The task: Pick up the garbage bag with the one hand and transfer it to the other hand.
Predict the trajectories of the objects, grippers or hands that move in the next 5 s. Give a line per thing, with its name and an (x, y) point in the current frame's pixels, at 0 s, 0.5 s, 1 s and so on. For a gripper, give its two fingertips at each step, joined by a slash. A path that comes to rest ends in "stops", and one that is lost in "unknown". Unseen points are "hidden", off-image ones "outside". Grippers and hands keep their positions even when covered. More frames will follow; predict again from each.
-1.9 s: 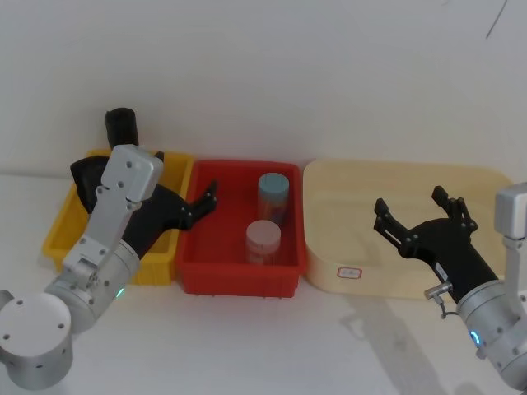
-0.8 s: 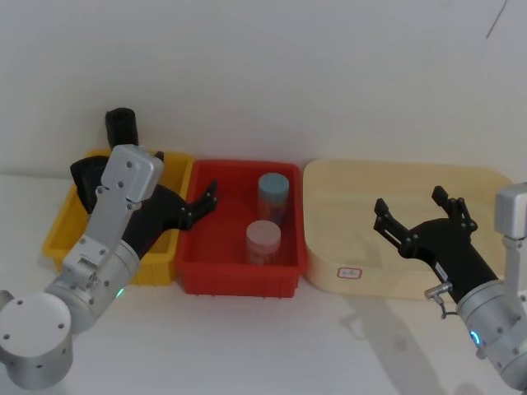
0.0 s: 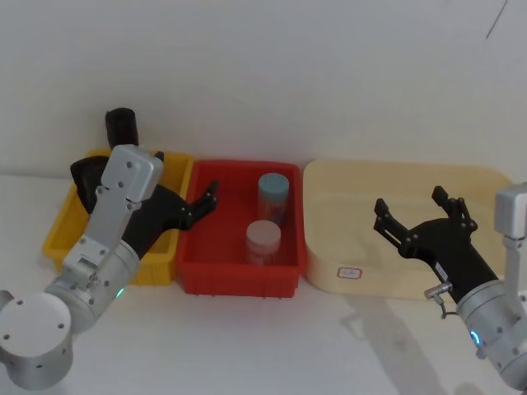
black garbage bag roll with red label: (104, 203) (104, 203) (104, 203) (104, 203) (104, 203) (107, 203) (110, 203) (119, 204) (152, 207) (162, 208) (162, 208)
robot's left gripper: (167, 152)/(218, 181) (165, 129)/(216, 161) (97, 93)/(149, 128) (23, 106)/(73, 137) (14, 122)/(60, 151) (34, 133)/(78, 159) (56, 145)/(98, 168) (82, 151)/(121, 173) (91, 164)/(130, 185) (92, 169)/(131, 191) (94, 159)/(134, 180)
robot's right gripper: (379, 199)/(435, 187) (357, 188)/(410, 175) (298, 157)/(350, 144) (257, 161)/(307, 148) (237, 181)/(284, 165) (227, 192)/(273, 175) (224, 199)/(269, 183) (226, 203)/(270, 187) (229, 209)/(273, 194) (231, 214)/(275, 199) (231, 219)/(275, 204)

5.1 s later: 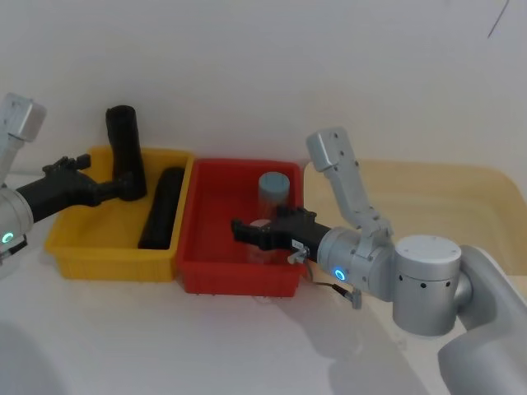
robot's left gripper: (93, 155)/(134, 175) (87, 136)/(131, 152) (80, 121)/(126, 134) (89, 120)/(134, 131) (102, 124)/(144, 134) (107, 121)/(149, 133) (106, 118)/(149, 130) (105, 119)/(148, 130) (104, 120)/(146, 131) (107, 121)/(143, 131) (115, 124)/(135, 129)
robot's right gripper: (232, 220)/(276, 205) (237, 221)/(280, 206) (247, 217)/(289, 202) (257, 210)/(298, 195) (257, 217)/(298, 203) (252, 226)/(292, 210) (241, 229)/(280, 210) (238, 235)/(276, 215) (237, 238)/(275, 219) (239, 240)/(270, 224) (241, 239)/(266, 225)

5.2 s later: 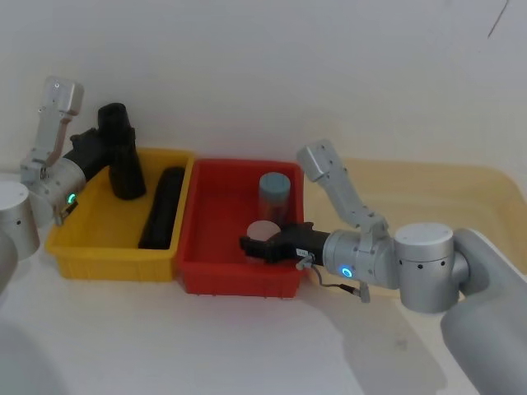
black garbage bag roll: (122, 151) (121, 140) (125, 94) (154, 51) (211, 55) (268, 82) (324, 112) (380, 142) (382, 143) (385, 144) (387, 145)
jar with pink lid: (263, 244) (263, 236) (270, 203) (313, 162) (379, 157) (413, 177) (438, 203) (462, 228) stops
robot's left gripper: (115, 124)/(134, 128) (116, 116)/(133, 121) (117, 64)/(136, 70) (144, 11)/(163, 18) (209, 19)/(227, 28) (282, 63)/(297, 74) (355, 100)/(368, 112) (387, 110)/(399, 122) (393, 113)/(405, 124) stops
robot's right gripper: (241, 239)/(266, 226) (241, 233)/(266, 219) (245, 191)/(274, 175) (287, 145)/(320, 130) (358, 136)/(394, 126) (430, 164)/(467, 160) (455, 190)/(506, 190) (457, 193)/(510, 192) (432, 197)/(486, 186) (382, 213)/(431, 191) (370, 205)/(419, 180)

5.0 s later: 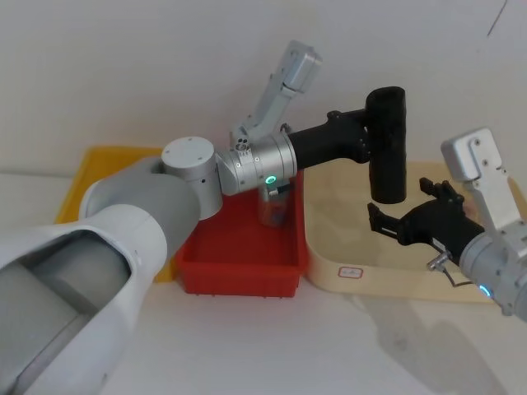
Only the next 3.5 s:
black garbage bag roll: (387, 145) (387, 145) (387, 145) (387, 145) (385, 145) (385, 145) (406, 143) (427, 188)
robot's left gripper: (394, 113)/(407, 125) (395, 113)/(407, 125) (395, 113)/(407, 125) (395, 113)/(407, 125) (395, 113)/(407, 125) (392, 109)/(412, 129) (385, 105)/(417, 135) (385, 105)/(417, 135)
robot's right gripper: (370, 205)/(419, 180) (371, 193)/(421, 169) (361, 184)/(409, 162) (357, 178)/(398, 159) (362, 172)/(387, 161) (361, 172)/(386, 161) (380, 169)/(406, 160) (416, 167)/(450, 162)

